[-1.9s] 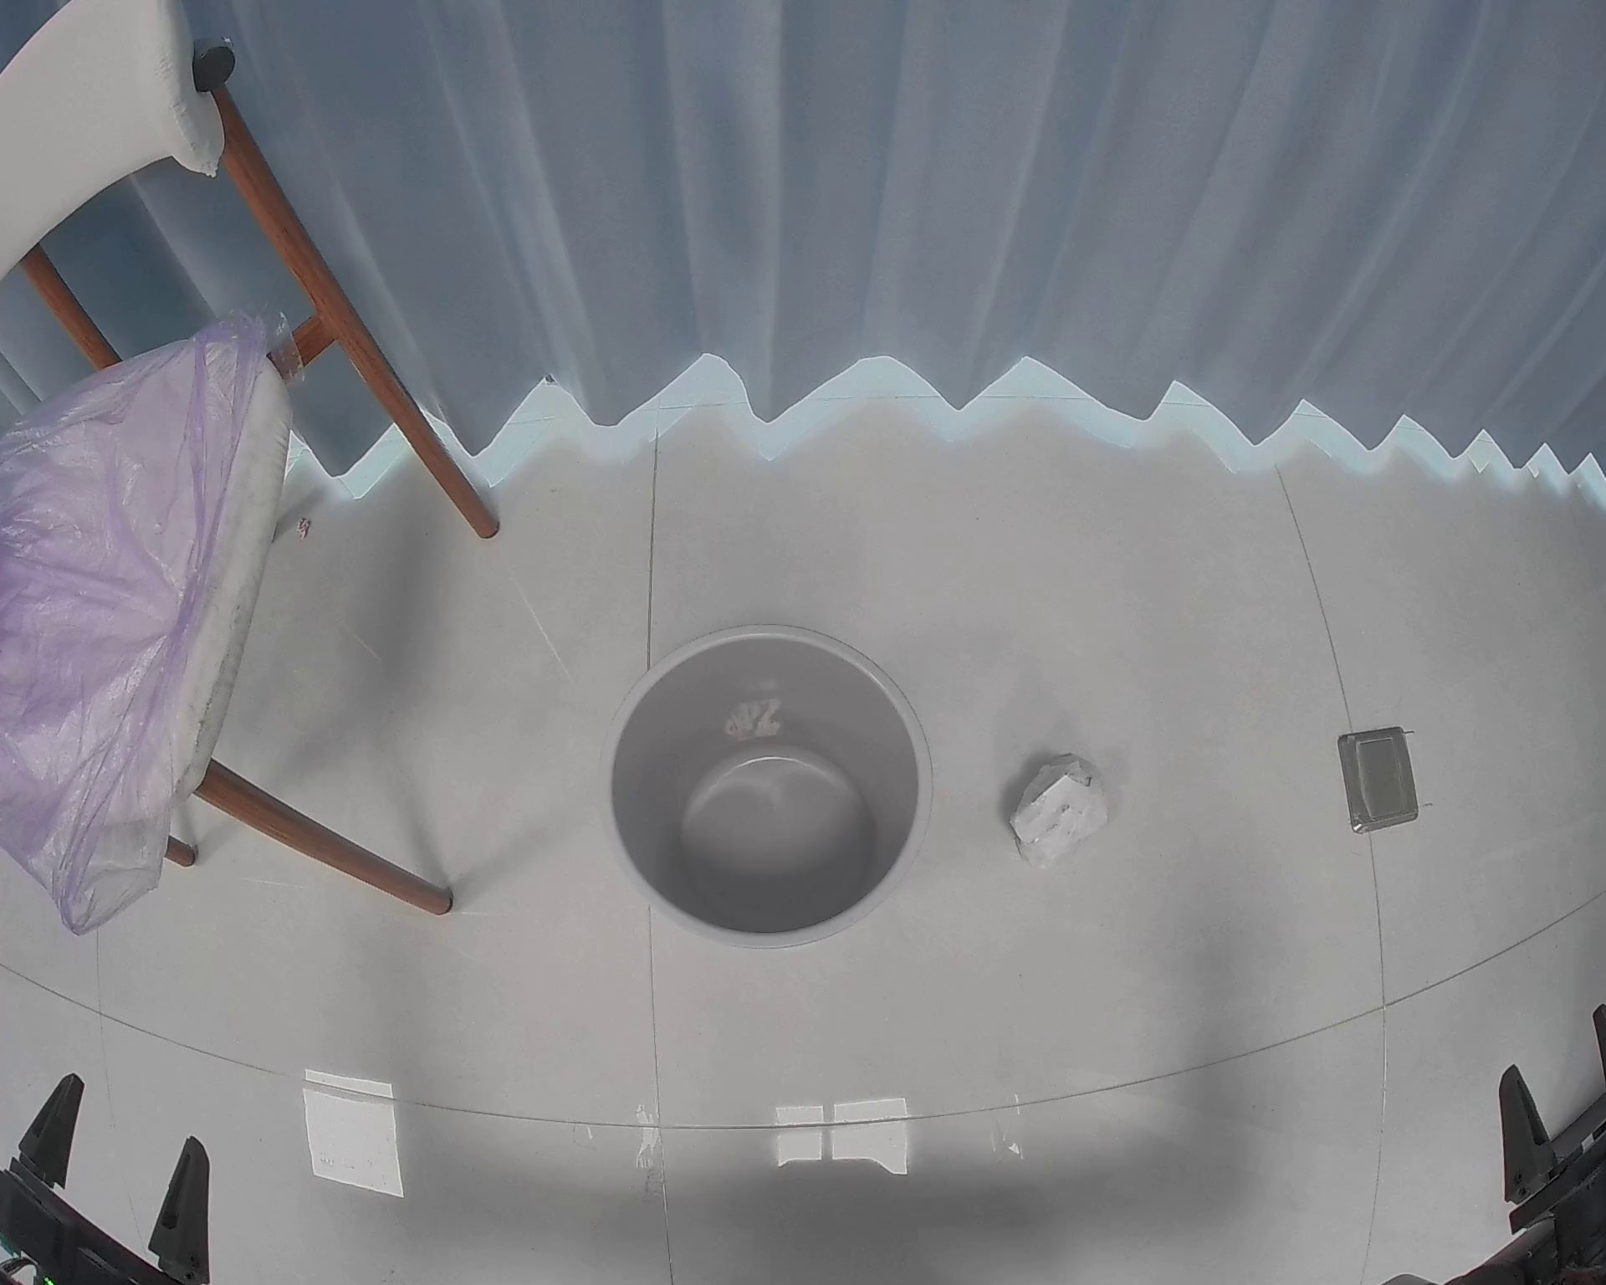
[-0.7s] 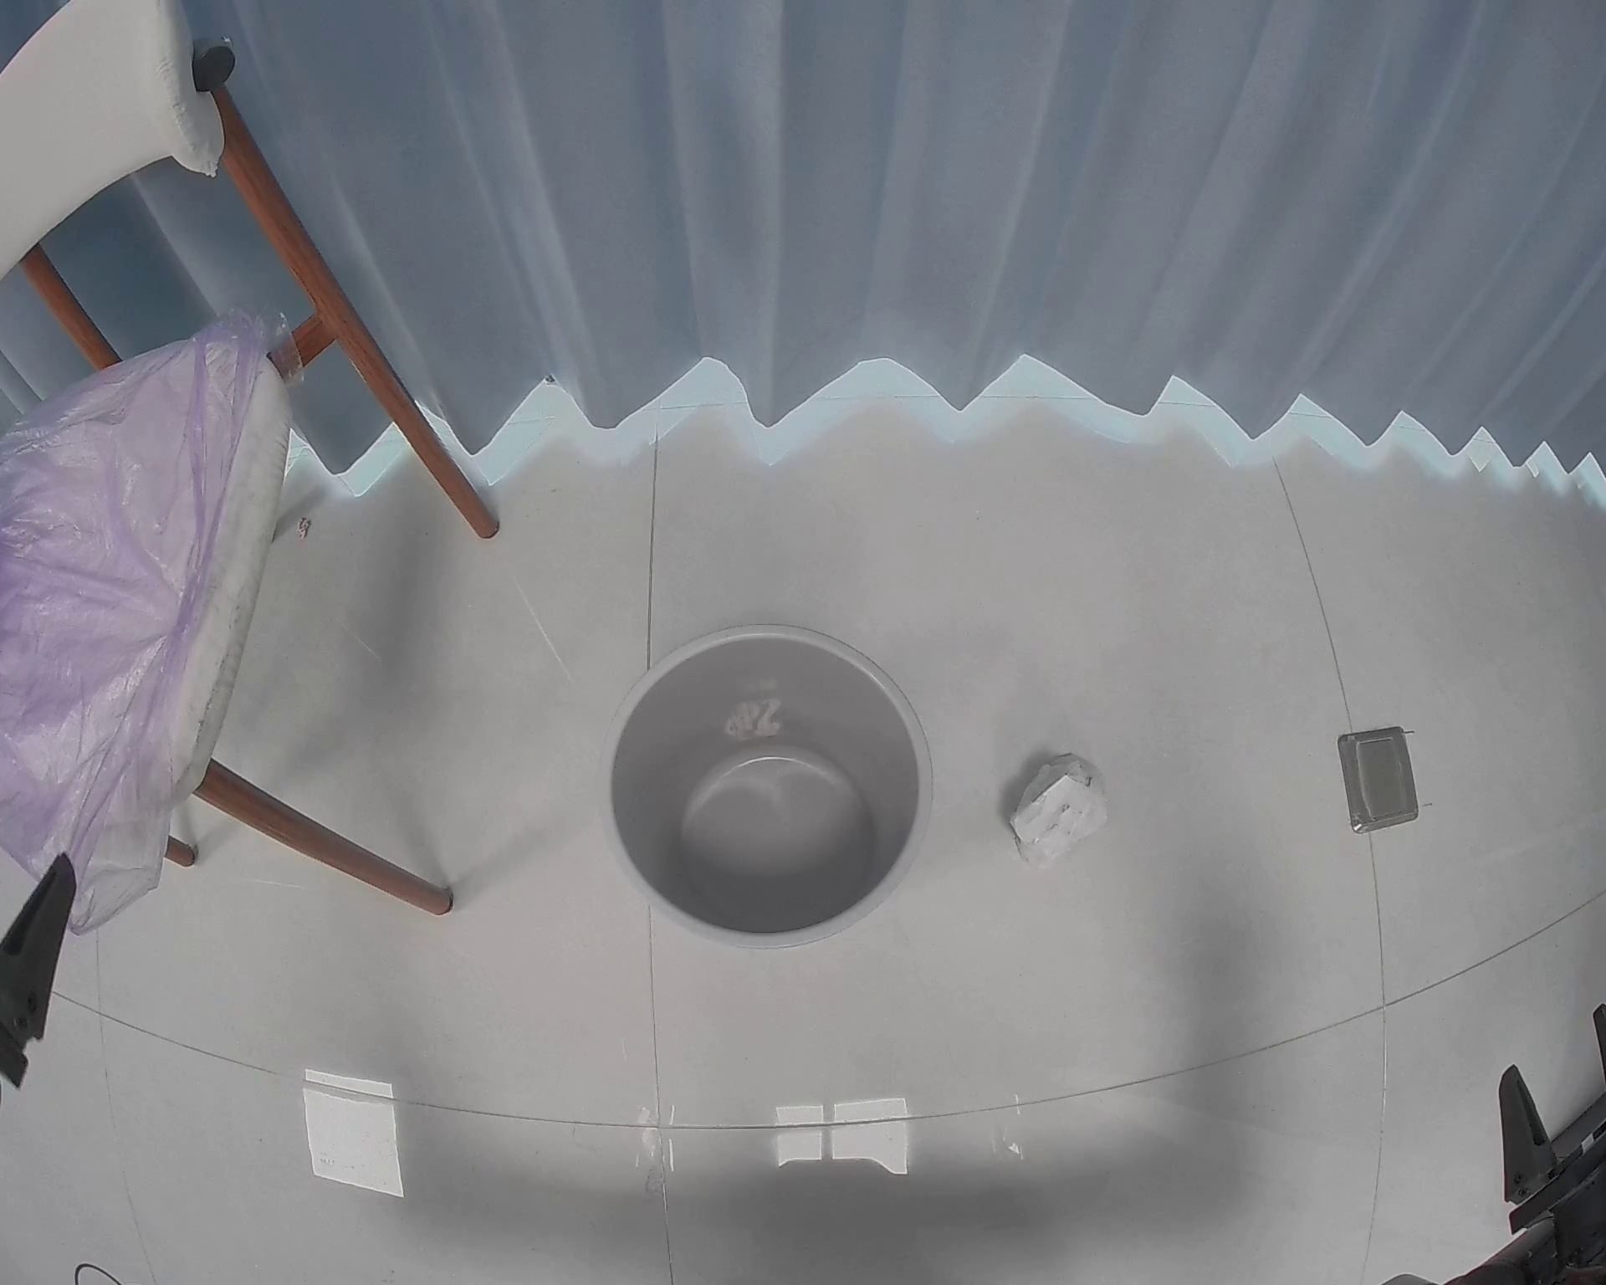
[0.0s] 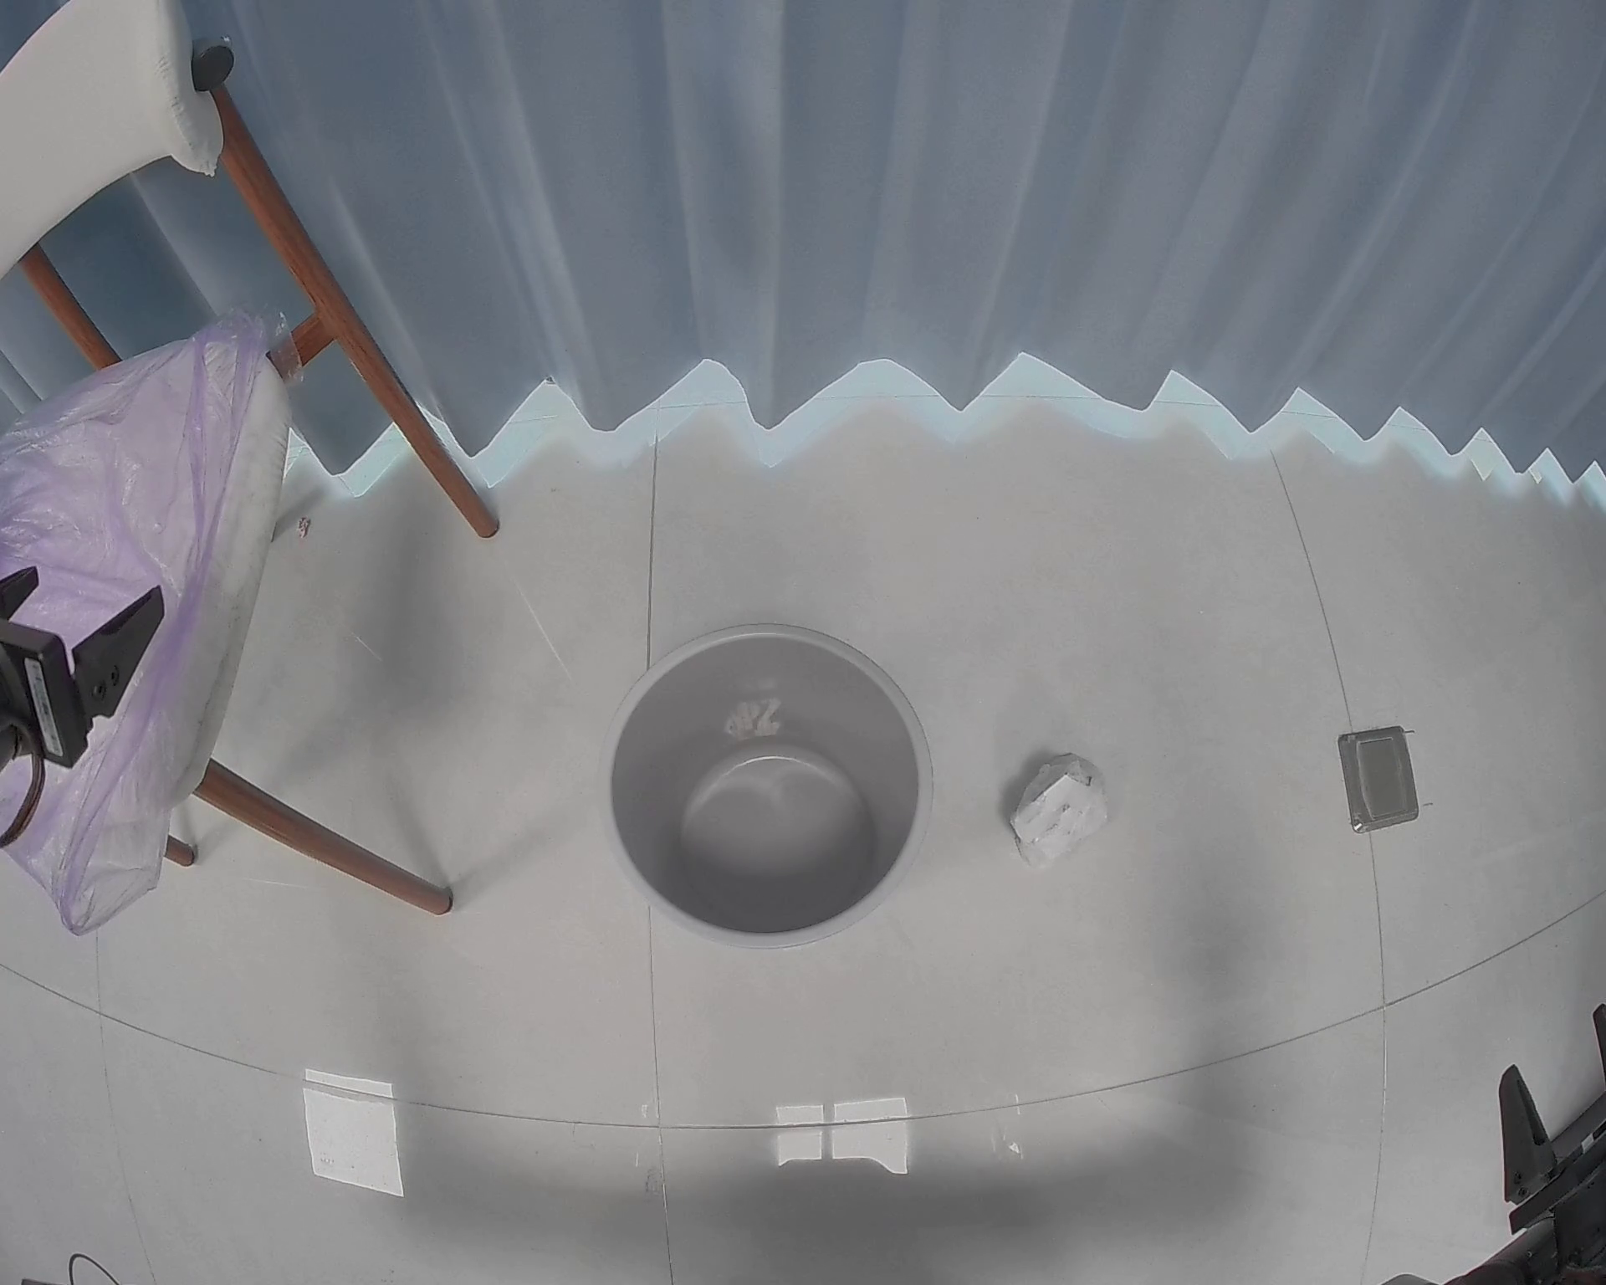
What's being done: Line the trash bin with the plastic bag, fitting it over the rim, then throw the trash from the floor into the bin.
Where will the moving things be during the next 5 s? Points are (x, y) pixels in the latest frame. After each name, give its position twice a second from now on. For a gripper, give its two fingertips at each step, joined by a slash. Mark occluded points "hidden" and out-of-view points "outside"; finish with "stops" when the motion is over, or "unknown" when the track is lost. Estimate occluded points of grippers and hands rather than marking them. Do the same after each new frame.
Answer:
purple plastic bag: (115, 602) (115, 602) (115, 602) (115, 602) (115, 604) (113, 610) (105, 625) (95, 620) (95, 622) (95, 635) (103, 655)
robot's left gripper: (36, 573)/(154, 596) (67, 557)/(188, 585) (101, 561)/(223, 589) (142, 537)/(260, 564) (167, 525)/(283, 550) (217, 545)/(224, 546) (178, 585)/(184, 586) (153, 562)/(159, 562) (152, 563)/(157, 560) (148, 595)/(150, 589) (138, 599)/(137, 591)

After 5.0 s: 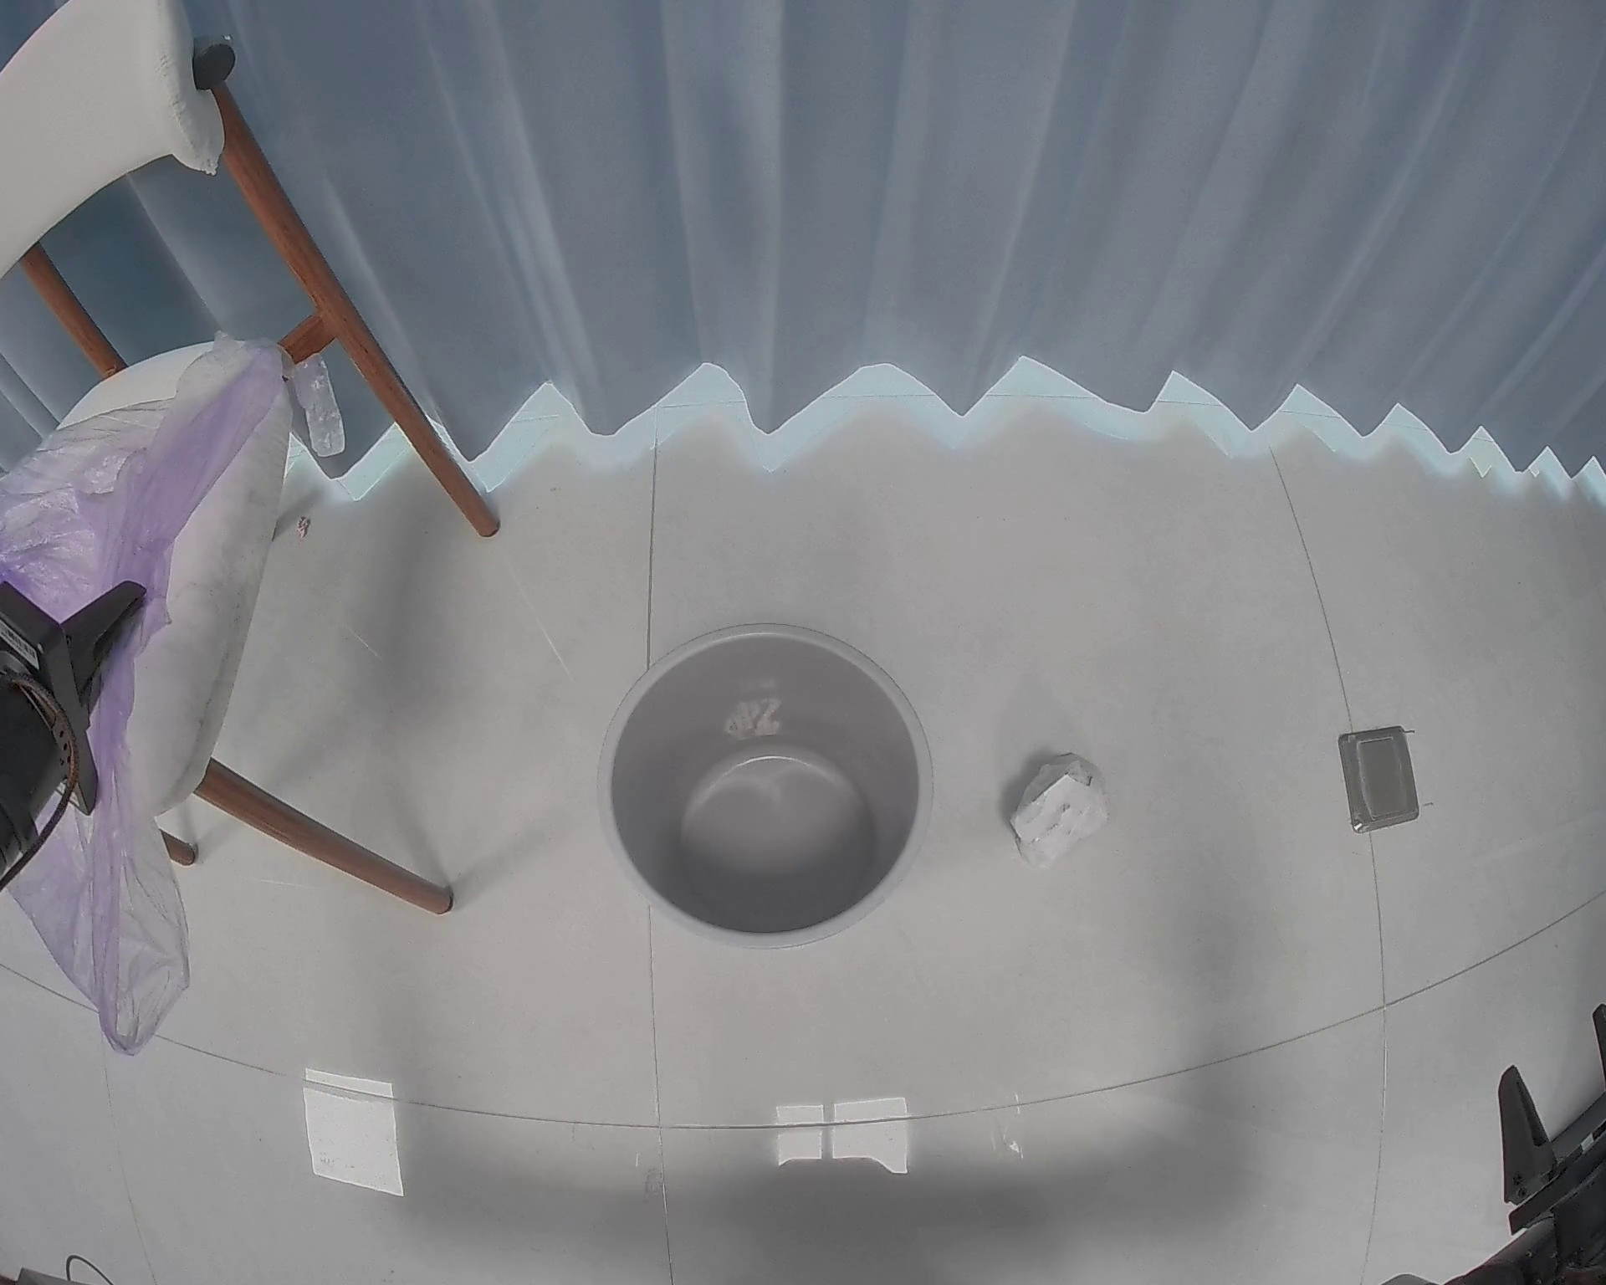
purple plastic bag: (103, 655) (136, 687) (154, 713) (155, 699) (201, 615) (301, 622) (414, 627) (459, 642) (486, 648) (508, 652) (542, 663)
robot's left gripper: (138, 599)/(137, 591) (142, 686)/(138, 678) (71, 726)/(62, 718) outside outside outside (163, 234)/(153, 218) (264, 264)/(255, 250) (359, 357)/(352, 343) (453, 427)/(447, 414) (517, 437)/(510, 423)

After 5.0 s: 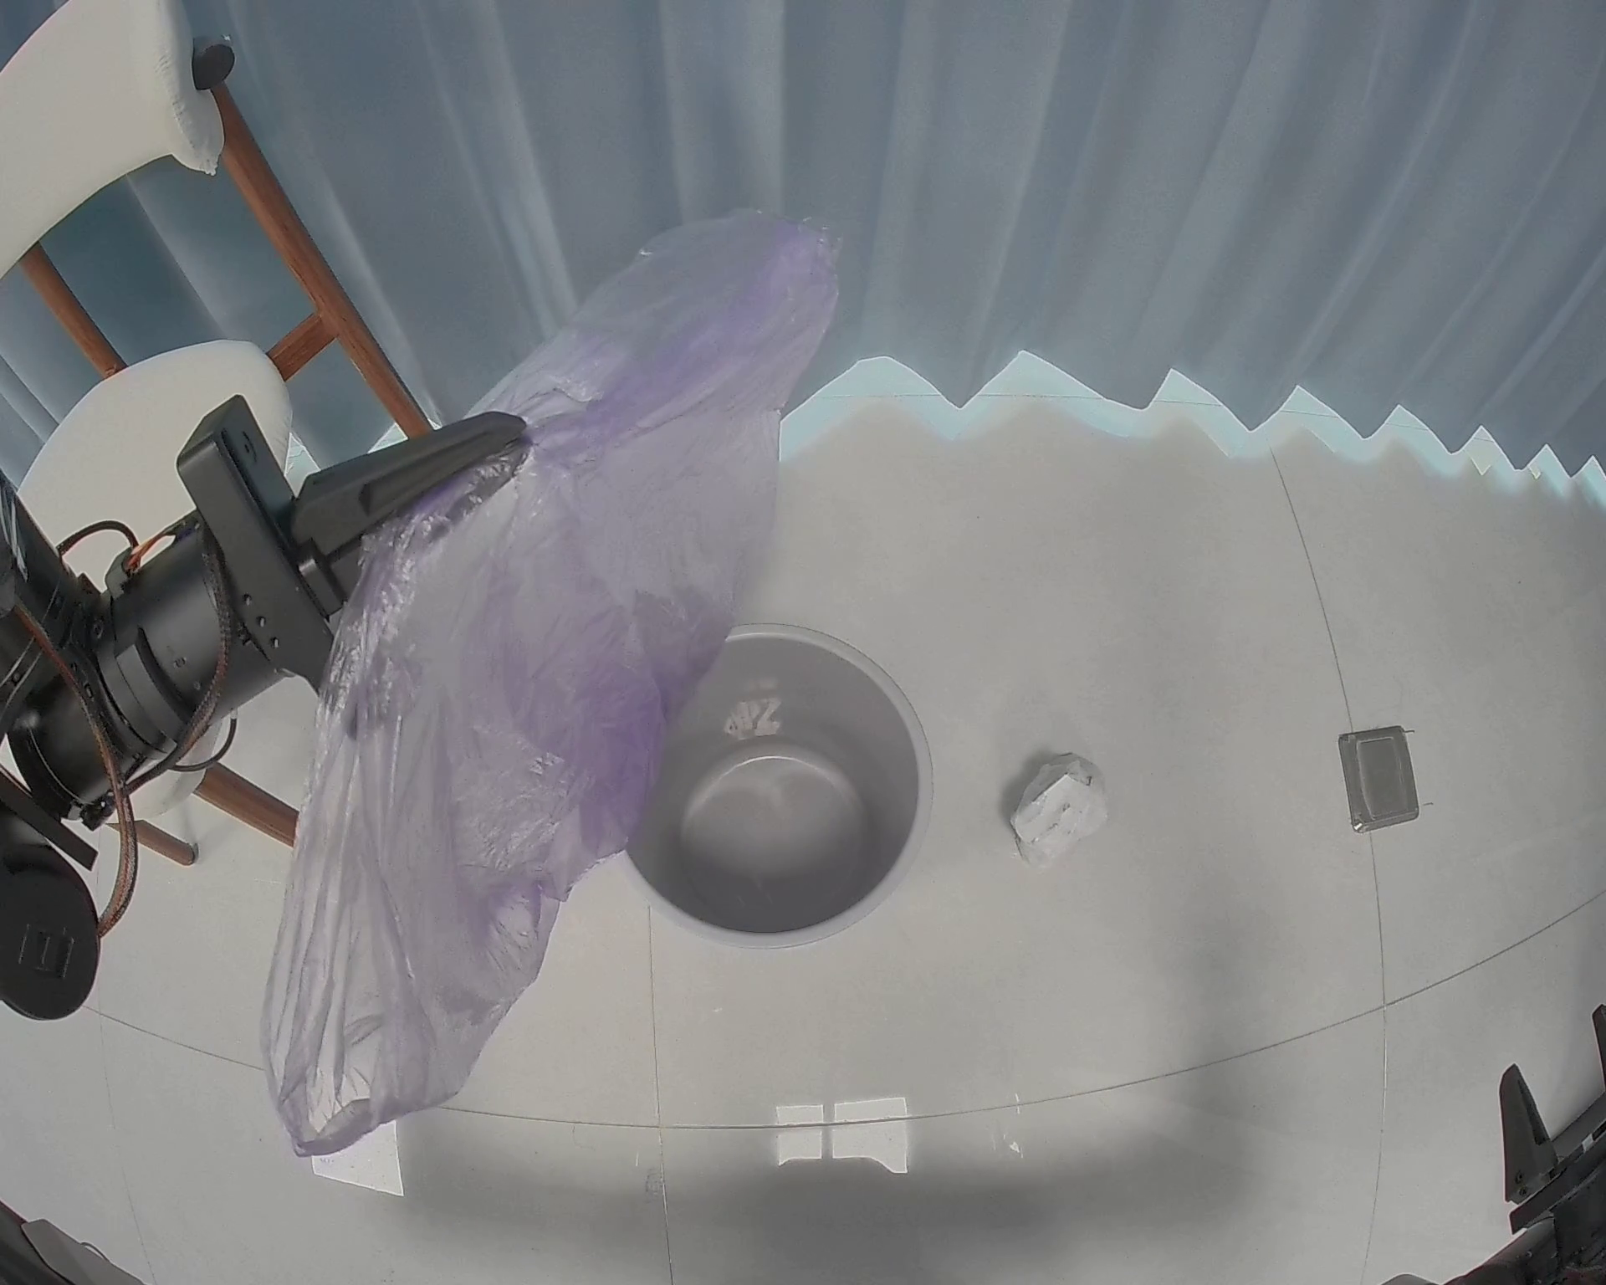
purple plastic bag: (542, 663) (579, 694) (615, 725) (636, 735) (640, 737) (644, 737) (656, 735) (677, 744) (653, 741) stops
robot's left gripper: (517, 437)/(510, 423) (548, 463)/(542, 448) (568, 492)/(562, 478) (607, 506)/(603, 494) (656, 539)/(652, 527) (700, 520)/(697, 509) (735, 483)/(731, 472) (698, 526)/(694, 515) (672, 536)/(668, 526) (677, 562)/(673, 551) (672, 575)/(668, 565)
robot's right gripper: (1514, 1073)/(1597, 1019) (1514, 1073)/(1597, 1019) (1514, 1073)/(1597, 1019) (1514, 1073)/(1597, 1019) (1514, 1073)/(1597, 1019) (1514, 1072)/(1597, 1019) (1514, 1073)/(1597, 1019) (1513, 1073)/(1597, 1020) (1528, 1059)/outside (1541, 1024)/(1603, 970) (1408, 1058)/(1466, 979)

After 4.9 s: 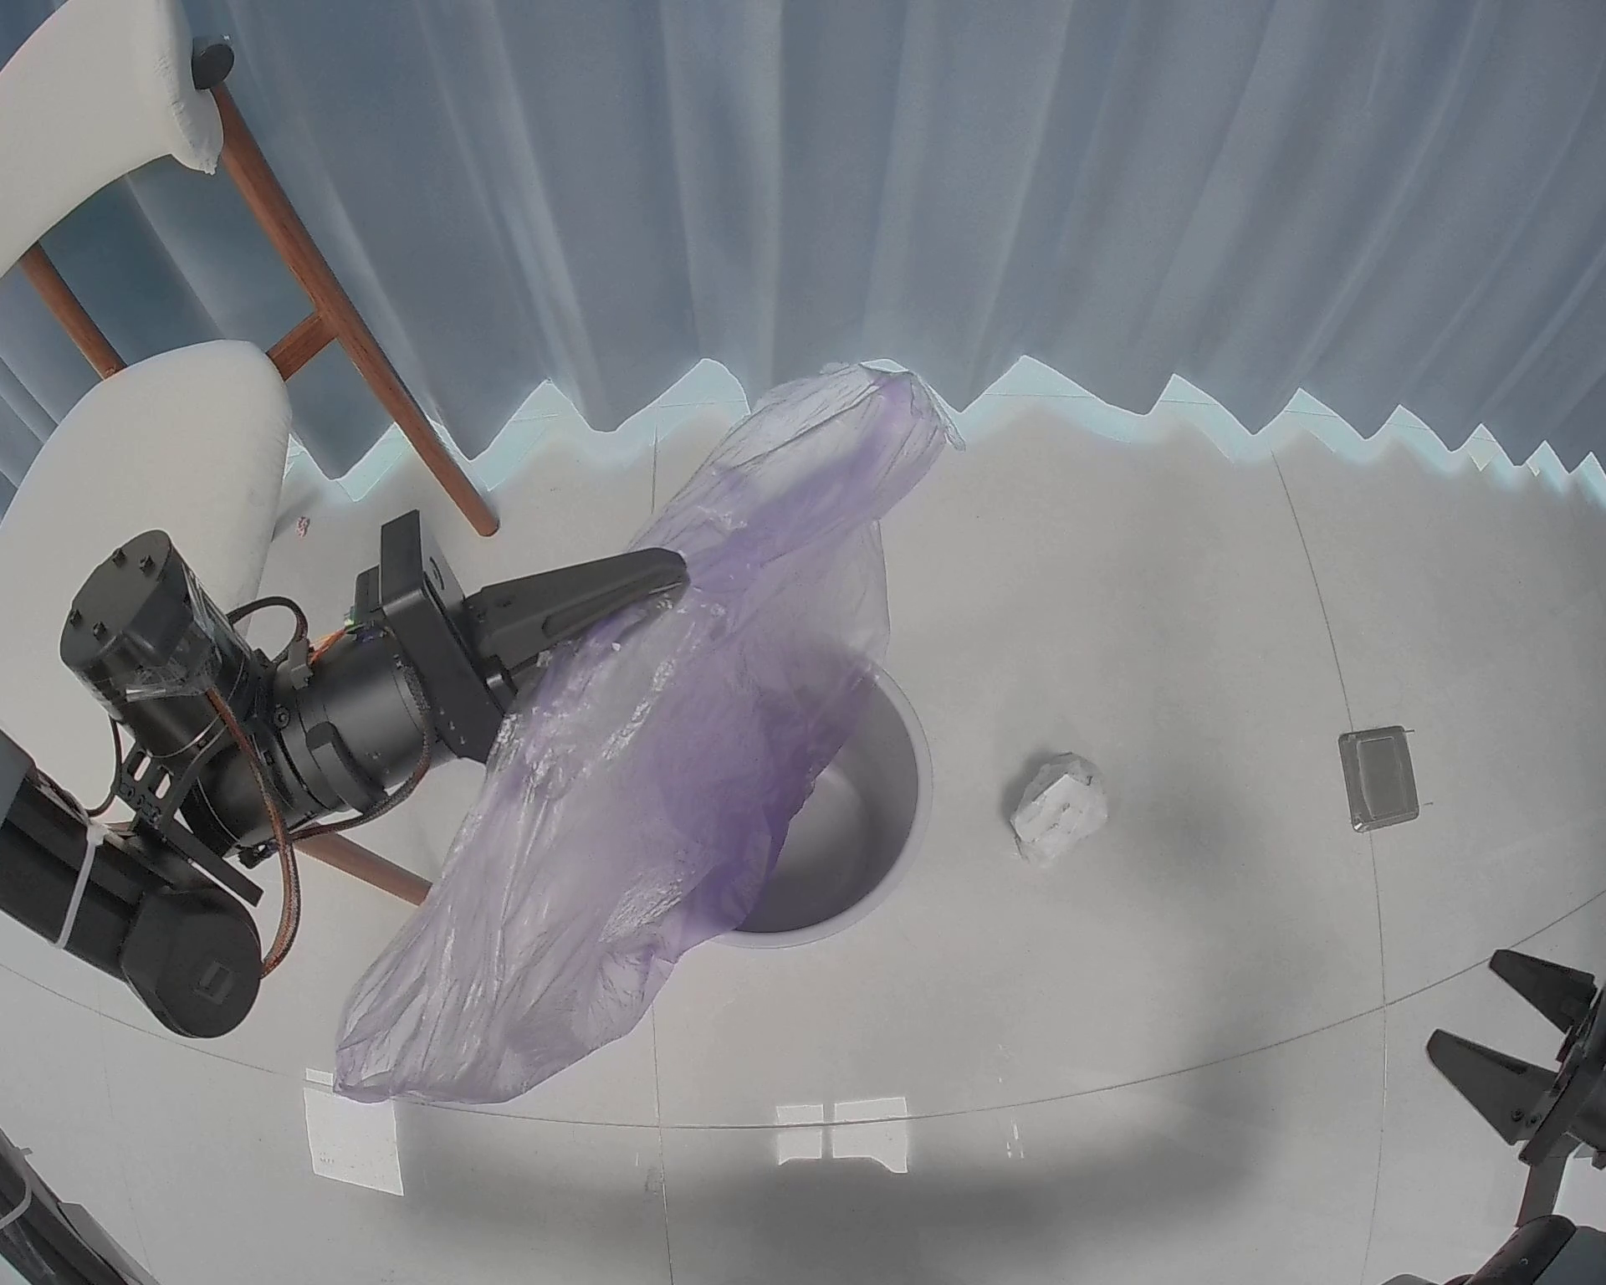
purple plastic bag: (657, 750) (657, 750) (659, 749) (661, 749) (662, 749) (662, 748) (662, 748) (672, 733) (688, 708) (728, 675) (770, 650)
robot's right gripper: (1442, 1039)/(1498, 966) (1276, 1229)/(1337, 1106) outside/(1211, 1230) outside/(1095, 1261) outside/(919, 1227) outside (585, 1258)/(591, 1252) (435, 1116)/(443, 1113) (399, 964)/(407, 964) (466, 858)/(474, 858) (579, 748)/(586, 749)

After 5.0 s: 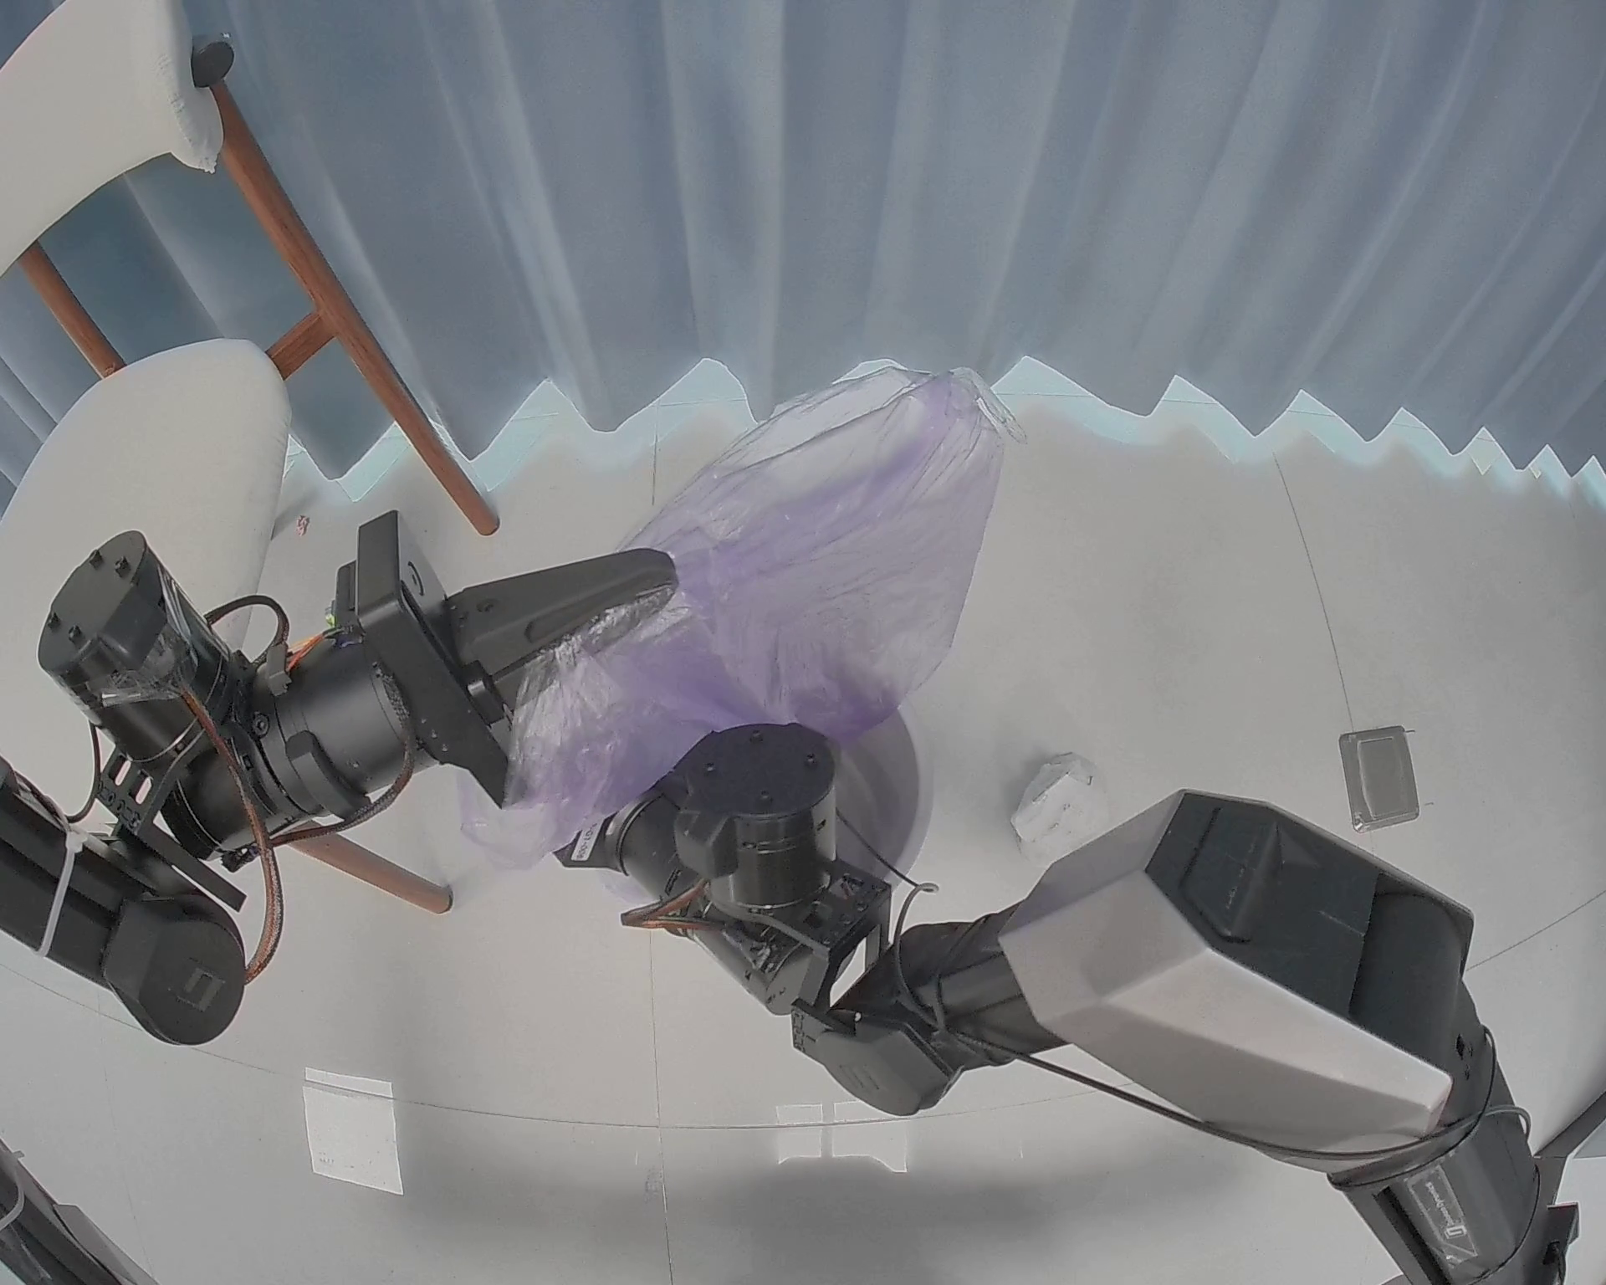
purple plastic bag: (770, 650) (780, 637) (783, 637) (773, 663) (805, 688) (820, 707) (816, 710) (811, 713) (808, 721) (807, 742) (801, 787)
robot's left gripper: (664, 575)/(660, 564) (667, 578)/(663, 568) (676, 603)/(672, 593) (706, 607)/(703, 597) (763, 627)/(761, 618) (804, 648)/(802, 640) (773, 720)/(771, 711) (697, 768)/(694, 758) (680, 753)/(677, 744) (686, 783)/(683, 775) (681, 814)/(678, 806)
robot's right gripper: (579, 748)/(586, 749) (643, 677)/(650, 678) (635, 727)/(642, 728) (653, 903)/(661, 902) (789, 1031)/(797, 1030) (1057, 922)/(1063, 921) (1101, 715)/(1107, 716) (1012, 575)/(1018, 575) (949, 584)/(954, 581) (945, 583)/(950, 580) (941, 627)/(946, 624)

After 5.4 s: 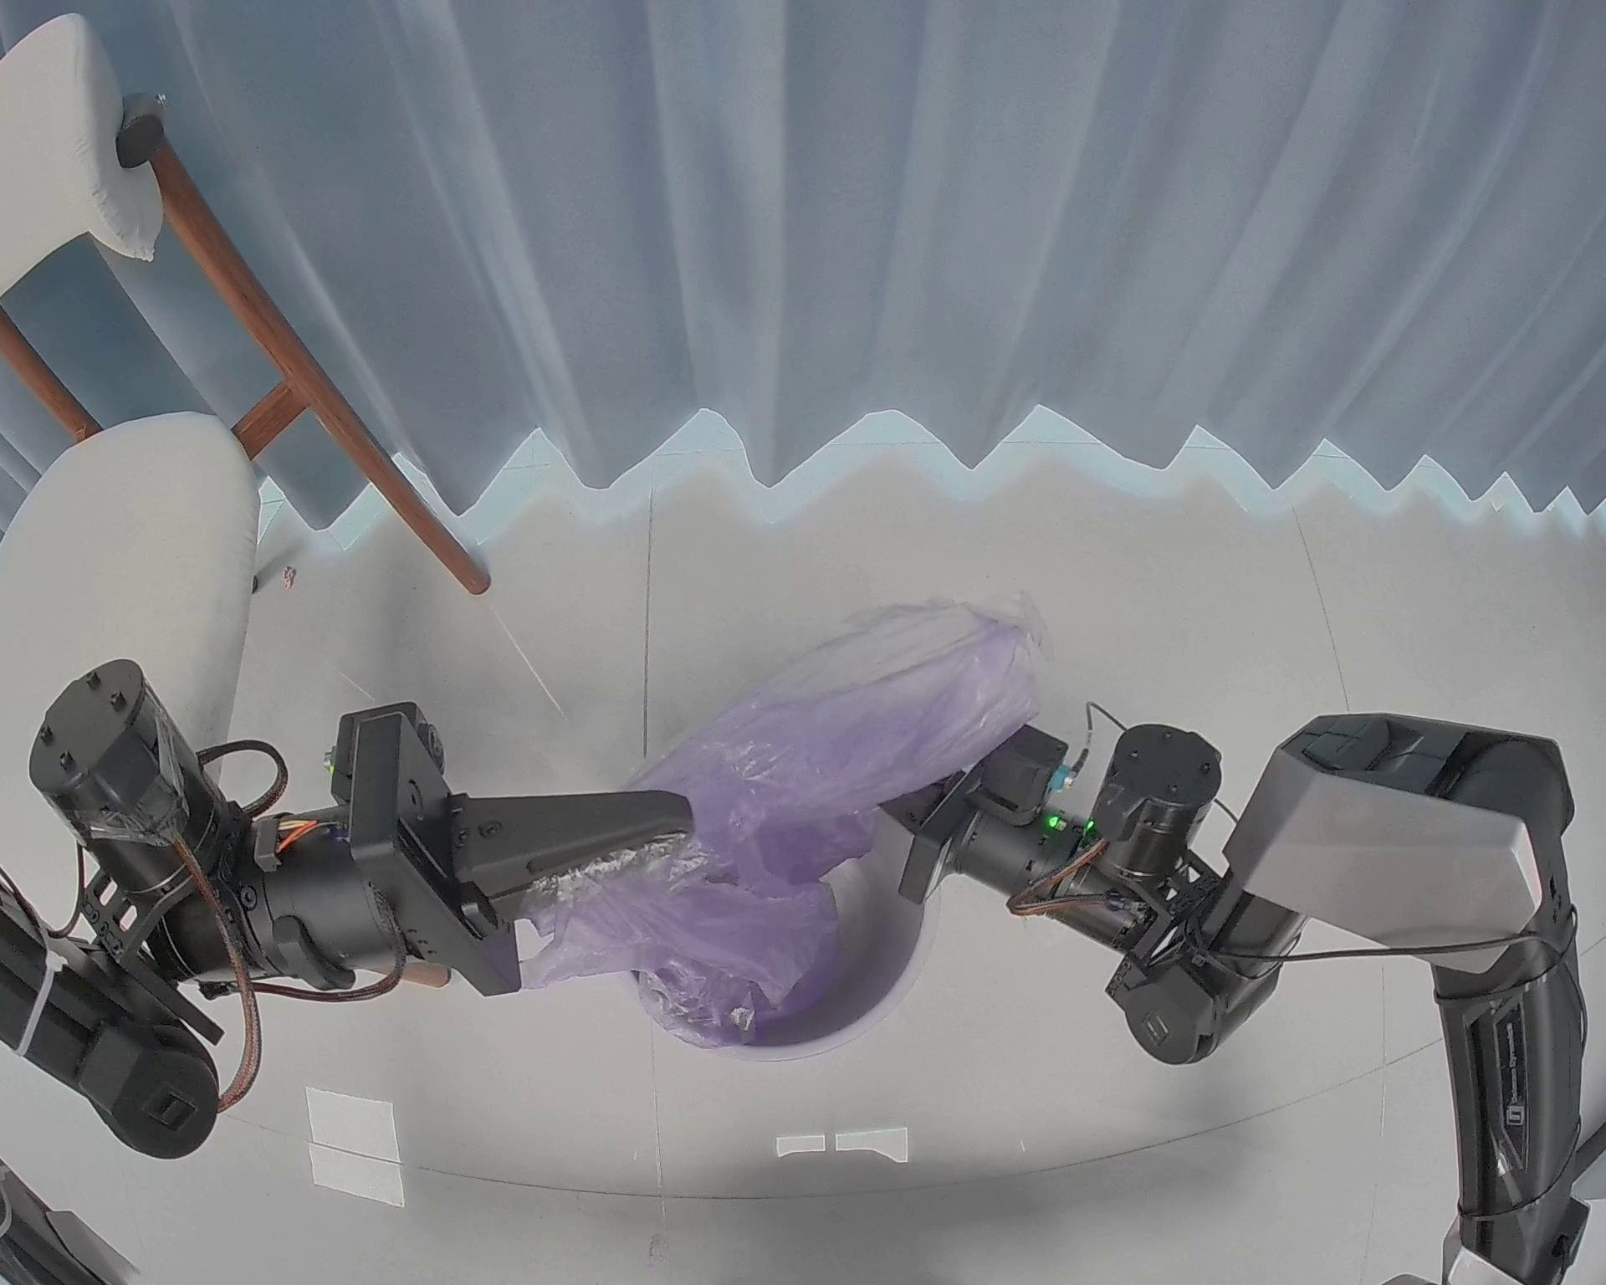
purple plastic bag: (793, 818) (800, 826) (813, 826) (831, 823) (818, 832) (806, 841) (792, 848) (778, 861) (811, 861) (784, 886) (768, 901)
robot's left gripper: (680, 820)/(677, 812) (689, 811)/(686, 803) (724, 761)/(722, 753) (768, 776)/(768, 769) (757, 802)/(756, 795) (674, 859)/(672, 853) (663, 903)/(661, 898) (654, 930)/(653, 926) (748, 887)/(750, 885) (709, 947)/(714, 946) (707, 923)/(713, 924)
robot's right gripper: (845, 761)/(849, 757) (802, 846)/(807, 842) (948, 830)/(953, 828) (1123, 821)/(1127, 821) (1162, 827)/(1166, 829) (1152, 804)/(1156, 807) (1157, 798)/(1160, 802) (1166, 807)/(1170, 810) (1177, 803)/(1180, 806) (1176, 815)/(1179, 820) (1138, 833)/(1141, 838)

